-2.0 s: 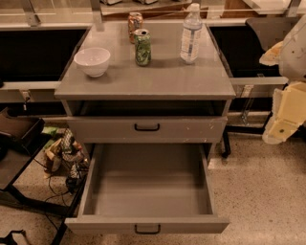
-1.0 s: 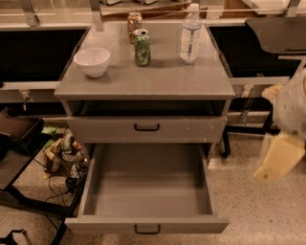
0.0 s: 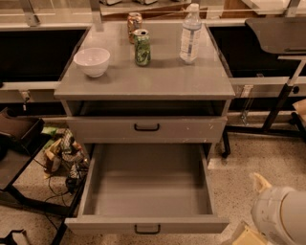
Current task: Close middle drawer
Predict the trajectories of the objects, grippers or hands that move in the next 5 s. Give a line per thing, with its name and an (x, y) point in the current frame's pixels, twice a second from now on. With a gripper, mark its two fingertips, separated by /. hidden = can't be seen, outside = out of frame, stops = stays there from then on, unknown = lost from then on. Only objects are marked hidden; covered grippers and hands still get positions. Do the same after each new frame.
robot gripper: (252, 175)/(224, 243) (248, 178)/(221, 243) (245, 181)/(217, 243) (232, 204)/(212, 243) (214, 223)/(203, 243) (204, 232)/(202, 241) (200, 234)/(199, 238) (197, 234)/(196, 239) (188, 235)/(187, 240) (181, 234)/(180, 239) (178, 229)/(177, 234)

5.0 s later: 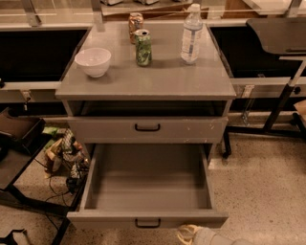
gray drawer with black handle: (148, 182) (148, 179) (149, 176) (149, 171) (149, 167) (150, 162) (149, 156) (149, 156) (149, 153) (149, 150) (149, 148)
robot gripper: (178, 229)/(177, 234) (172, 224)/(171, 228) (171, 221)/(169, 225) (167, 215)/(166, 219) (164, 209)/(163, 213) (161, 202)/(160, 206) (159, 195)/(158, 199) (162, 189)/(161, 192) (166, 185)/(165, 189) (169, 182)/(168, 186) (171, 180)/(170, 183)

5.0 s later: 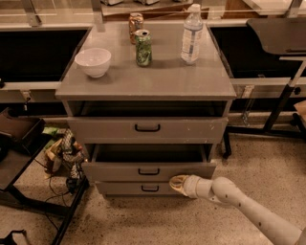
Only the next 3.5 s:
robot gripper: (171, 180)/(170, 183) (170, 180)/(169, 184) (170, 180)/(169, 184) (171, 176)/(167, 195) (175, 169)/(168, 204) (175, 173)/(168, 196) (173, 184)/(171, 191) (181, 189)/(180, 193)

